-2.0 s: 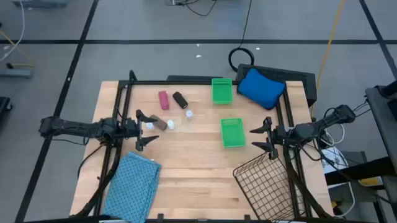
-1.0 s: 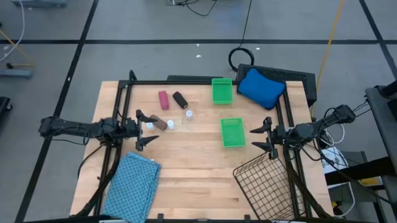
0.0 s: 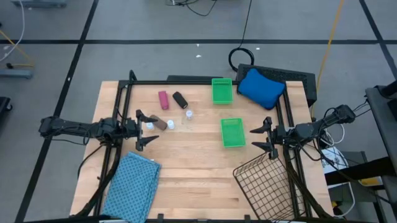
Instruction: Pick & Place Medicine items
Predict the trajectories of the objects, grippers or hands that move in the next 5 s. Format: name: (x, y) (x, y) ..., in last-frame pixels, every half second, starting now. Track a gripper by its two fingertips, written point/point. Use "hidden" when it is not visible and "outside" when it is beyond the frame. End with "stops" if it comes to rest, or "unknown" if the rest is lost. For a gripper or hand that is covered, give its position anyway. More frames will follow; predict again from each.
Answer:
robot's left gripper: (159, 121)/(159, 137) (159, 121)/(159, 137) (159, 121)/(159, 137) (159, 121)/(159, 137) (159, 121)/(159, 137) (159, 121)/(159, 137) (159, 121)/(159, 137) (159, 121)/(159, 136) (155, 116)/(152, 129) (156, 116)/(152, 126) (160, 137)/(156, 148)

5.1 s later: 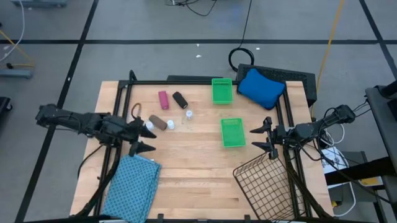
light blue patterned drawstring pouch: (132, 188) (132, 188) (132, 188) (136, 188) (140, 188) (152, 181) (166, 173) (175, 172) (173, 175) stops
robot's left gripper: (157, 139)/(156, 150) (132, 170)/(142, 179) (115, 186)/(130, 189) (134, 183)/(147, 187) (138, 183)/(150, 189) (150, 178)/(152, 179) (165, 165)/(165, 165) (169, 166)/(169, 166) (171, 170)/(174, 173) (163, 160)/(172, 166) (154, 161)/(164, 167)

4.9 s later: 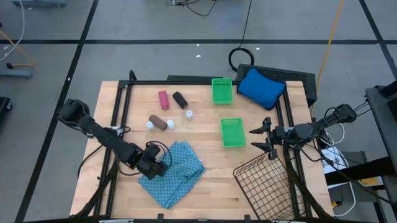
light blue patterned drawstring pouch: (173, 175) (177, 178) (178, 179) (182, 182) (187, 173) (190, 164) (191, 173) (189, 177) (191, 168) (194, 173) (196, 173)
robot's left gripper: (154, 161)/(164, 167) (157, 167)/(166, 173) (159, 170)/(167, 176) (163, 175)/(165, 177) (175, 169)/(175, 169) (175, 160)/(175, 160) (173, 175)/(172, 176) (174, 175)/(174, 175) (179, 165)/(178, 166) (176, 176)/(176, 177) (176, 175)/(175, 176)
robot's right gripper: (251, 143)/(249, 133) (251, 143)/(249, 133) (251, 143)/(249, 134) (251, 143)/(249, 133) (251, 143)/(249, 133) (251, 143)/(249, 133) (252, 142)/(251, 132) (255, 137)/(253, 128) (243, 136)/(243, 125) (219, 145)/(217, 135) (221, 165)/(210, 155)

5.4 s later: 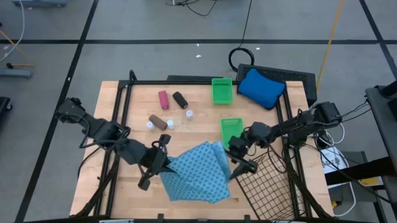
light blue patterned drawstring pouch: (197, 173) (199, 160) (199, 159) (199, 155) (204, 156) (235, 169) (266, 182) (274, 188) (267, 187) (264, 183) (266, 183)
robot's left gripper: (178, 170)/(178, 171) (183, 154)/(182, 155) (185, 150)/(185, 151) (185, 148)/(185, 150) (178, 143)/(177, 145) (163, 129)/(163, 132) (166, 122)/(166, 124) stops
robot's right gripper: (231, 179)/(215, 171) (217, 171)/(206, 161) (213, 169)/(204, 160) (205, 160)/(203, 157) (215, 162)/(215, 162) (259, 169)/(259, 169) (286, 196)/(286, 196) (275, 199)/(275, 199) (279, 201)/(279, 201) (270, 191)/(268, 189) (273, 187)/(267, 179)

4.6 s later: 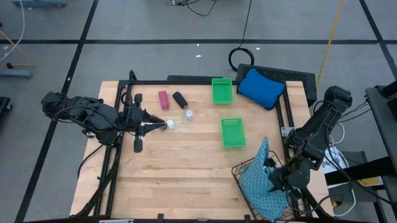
light blue patterned drawstring pouch: (264, 183) (266, 183) (267, 183) (268, 185) (268, 185) (267, 185) (267, 185) (267, 185) (267, 186) (268, 189) (268, 190)
robot's right gripper: (270, 192)/(267, 189) (269, 181)/(263, 172) (262, 180)/(259, 174) (262, 181)/(262, 180) (261, 180)/(261, 179) (264, 185)/(261, 181) (269, 186)/(263, 178) (279, 172)/(272, 164) (258, 152)/(256, 142) (263, 178)/(257, 169) (258, 176)/(254, 167)

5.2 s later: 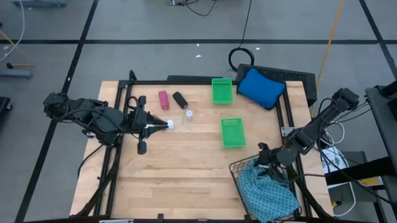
robot's left gripper: (169, 124)/(169, 126) (169, 124)/(169, 126) (169, 124)/(169, 126) (173, 127)/(173, 130) (161, 117)/(161, 119) (161, 112)/(161, 114) (162, 110)/(162, 112) (160, 108)/(161, 109) (149, 113)/(154, 118) (147, 122)/(154, 127) (143, 116)/(150, 121)
robot's right gripper: (258, 175)/(255, 167) (265, 172)/(260, 164) (280, 166)/(272, 159) (268, 156)/(263, 146) (263, 138)/(261, 128) (259, 121)/(260, 112) (257, 117)/(260, 109) (253, 119)/(256, 111) stops

